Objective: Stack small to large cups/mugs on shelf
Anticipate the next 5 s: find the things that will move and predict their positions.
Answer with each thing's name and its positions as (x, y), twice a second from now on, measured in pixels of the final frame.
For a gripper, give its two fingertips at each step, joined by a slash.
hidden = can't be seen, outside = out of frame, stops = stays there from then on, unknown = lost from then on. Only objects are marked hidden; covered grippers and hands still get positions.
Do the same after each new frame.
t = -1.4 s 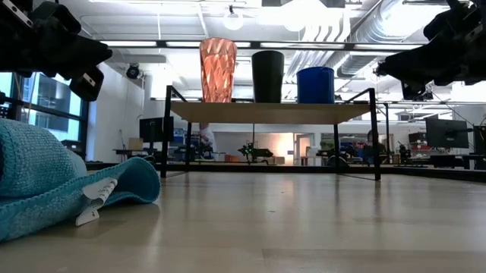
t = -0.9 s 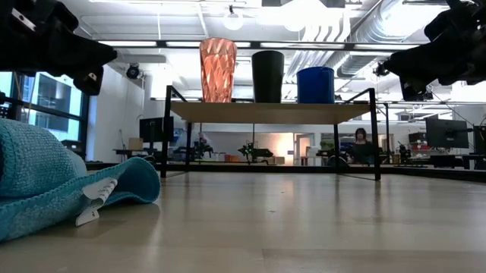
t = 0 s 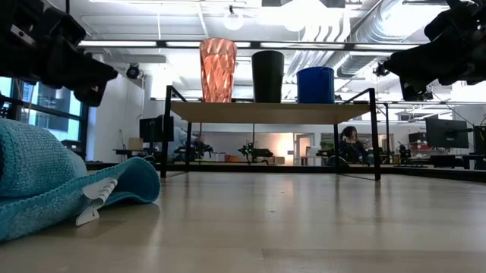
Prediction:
robot's left gripper: (116, 74)/(114, 71) (116, 55)/(113, 53) (114, 52)/(112, 50) stops

